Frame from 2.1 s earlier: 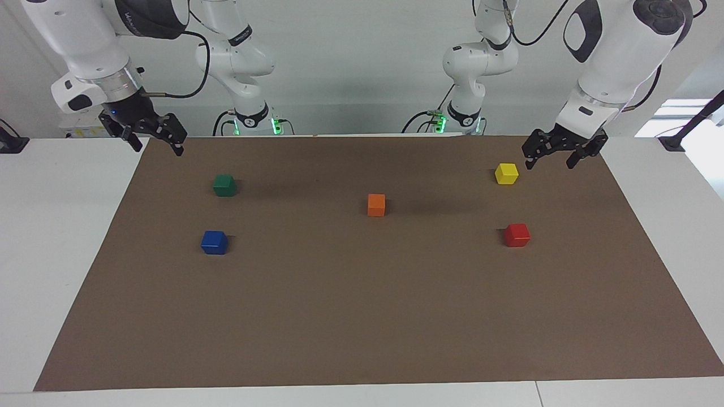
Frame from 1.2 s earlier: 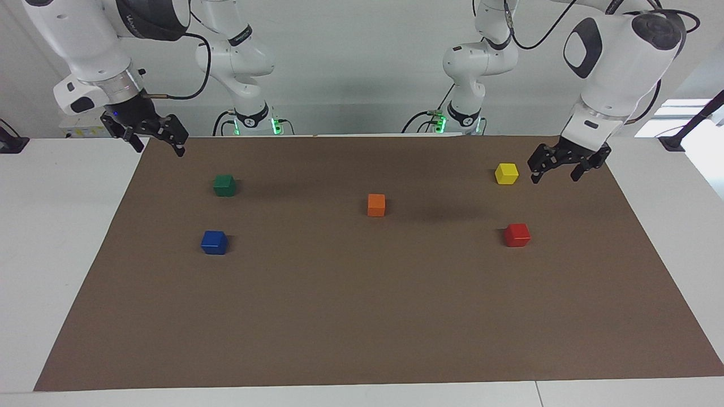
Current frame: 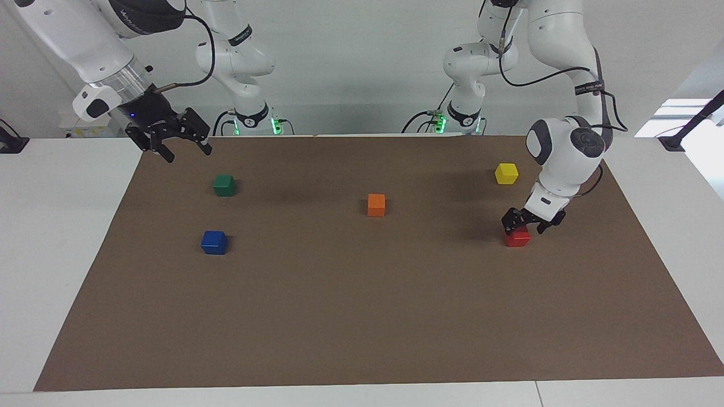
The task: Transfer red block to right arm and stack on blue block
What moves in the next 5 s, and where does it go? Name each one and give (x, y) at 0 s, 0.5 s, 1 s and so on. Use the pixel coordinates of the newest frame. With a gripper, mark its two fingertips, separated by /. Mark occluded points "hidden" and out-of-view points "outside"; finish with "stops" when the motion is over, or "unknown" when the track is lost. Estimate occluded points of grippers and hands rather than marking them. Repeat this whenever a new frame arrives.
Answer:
red block: (517, 235) (517, 235) (508, 219) (469, 178) (404, 148) (370, 161) (358, 165) (352, 168) (352, 167) (358, 167) (361, 168)
robot's left gripper: (509, 234)/(539, 232) (507, 239)/(527, 238) (503, 225)/(517, 219) (468, 188)/(472, 176) (404, 160)/(404, 143) (371, 174)/(366, 157) (361, 176)/(356, 160) (352, 178)/(348, 161) (352, 177)/(348, 160) (359, 177)/(355, 160) (361, 177)/(357, 160)
robot's right gripper: (173, 159)/(208, 152) (212, 185)/(234, 164) (262, 202)/(268, 178) (318, 183)/(309, 163) (343, 178)/(329, 158) (369, 168)/(354, 147) (367, 172)/(353, 152) (371, 173)/(359, 153) (373, 169)/(366, 157) (380, 169)/(373, 157) (382, 169)/(375, 158)

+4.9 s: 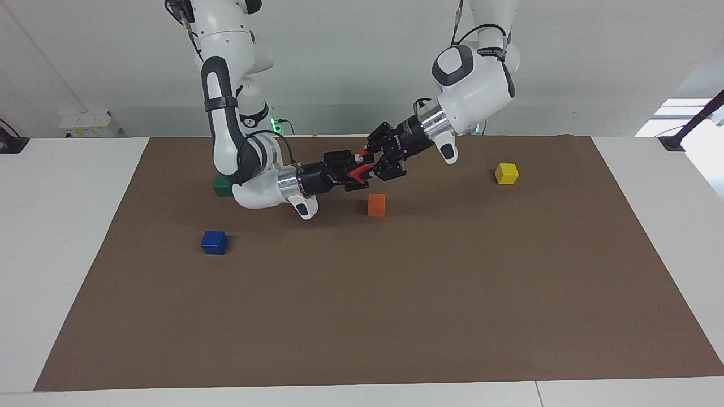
red block: (360, 167) (363, 168) (361, 169) (298, 177) (247, 196) (204, 213) (184, 225) (194, 236) (204, 240) (205, 239) (199, 242)
robot's left gripper: (361, 177)/(357, 160) (368, 174)/(360, 146) (434, 186)/(419, 158) (480, 200)/(463, 174) (523, 203)/(514, 182) (532, 193)/(549, 177) (544, 164)/(577, 155) (537, 173)/(572, 164) (534, 172)/(569, 165) (526, 168)/(562, 161) (526, 158)/(562, 151)
robot's right gripper: (382, 169)/(375, 158) (384, 171)/(377, 159) (382, 173)/(375, 162) (323, 182)/(322, 172) (259, 206)/(266, 201) (211, 222)/(227, 220) (183, 235)/(203, 236) (188, 244)/(210, 247) (197, 247)/(217, 250) (200, 245)/(220, 248) (193, 251)/(213, 254)

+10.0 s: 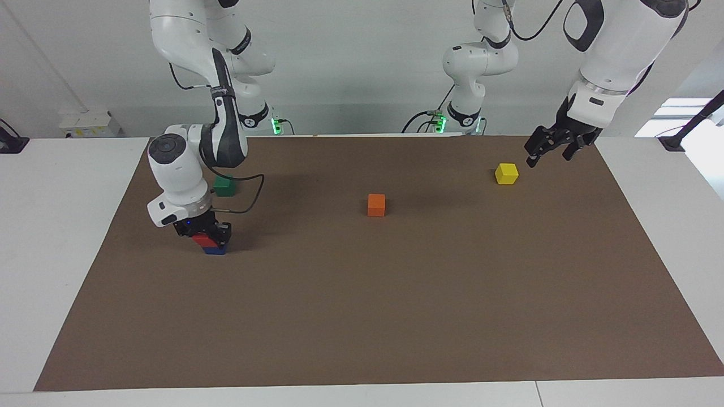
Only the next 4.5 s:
robot's right gripper: (201, 244)/(220, 247) (196, 242)/(224, 247) (194, 240)/(225, 245) (177, 195)/(213, 200) (162, 148)/(201, 149) (148, 137)/(188, 139) (140, 144)/(181, 147) (134, 145)/(174, 149) stops

